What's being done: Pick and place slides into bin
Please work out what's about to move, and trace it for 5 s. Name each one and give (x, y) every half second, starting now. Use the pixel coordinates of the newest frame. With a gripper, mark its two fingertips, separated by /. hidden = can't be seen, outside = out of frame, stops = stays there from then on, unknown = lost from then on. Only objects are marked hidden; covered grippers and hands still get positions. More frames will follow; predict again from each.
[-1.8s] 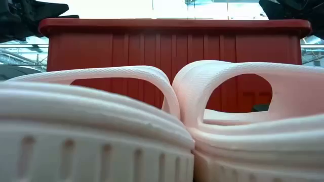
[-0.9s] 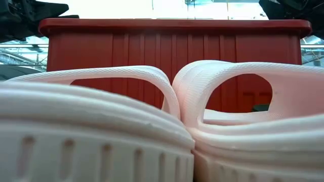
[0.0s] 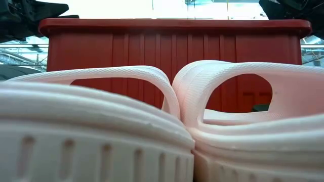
left gripper: (68, 7)/(79, 17) (68, 7)/(79, 17) (68, 7)/(79, 17) (68, 7)/(79, 17) (68, 7)/(79, 17) (69, 6)/(79, 16) (70, 2)/(79, 14) (70, 0)/(78, 12) outside outside outside
right gripper: (259, 2)/(265, 1) (259, 2)/(265, 1) (259, 2)/(265, 1) (259, 2)/(265, 1) (259, 2)/(267, 1) (259, 2)/(277, 0) (260, 1)/(284, 0) (260, 0)/(288, 0) outside outside outside

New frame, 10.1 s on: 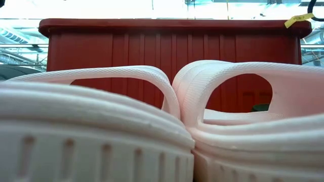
dark green slide: hidden (315, 73) (306, 57) hidden hidden hidden hidden (233, 6) (240, 14) hidden hidden
right gripper: outside outside outside outside outside outside outside outside (242, 13)/(254, 15) (231, 37)/(242, 39) (218, 59)/(228, 61)

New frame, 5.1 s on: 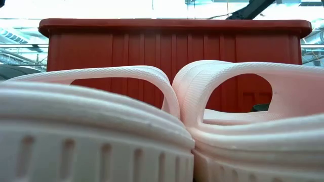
right gripper: (215, 63)/(225, 66) (214, 69)/(224, 71) (212, 73)/(223, 76) (210, 72)/(227, 75) (208, 71)/(230, 74) (204, 65)/(232, 68) (202, 62)/(233, 65) (204, 50)/(235, 52) (205, 28)/(235, 28) outside outside

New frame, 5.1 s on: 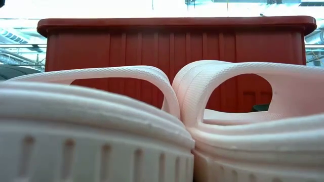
dark green slide: (286, 116) (286, 116) (286, 116) (286, 116) (288, 116) (291, 110) (283, 95) (267, 55) (240, 2) hidden hidden
right gripper: outside (258, 11)/(281, 26) (278, 42)/(305, 60) (278, 73)/(302, 86) (287, 90)/(304, 97) (286, 85)/(294, 89) (277, 77)/(284, 81) (271, 71)/(278, 75) outside outside outside

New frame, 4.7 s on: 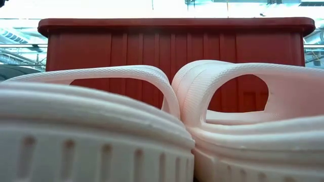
right gripper: outside outside (223, 8)/(232, 11) (220, 35)/(228, 37) (217, 59)/(226, 61) (213, 67)/(228, 69) (208, 61)/(233, 63) (209, 47)/(239, 49) (209, 28)/(238, 32) (194, 17)/(220, 23) (179, 6)/(202, 15)

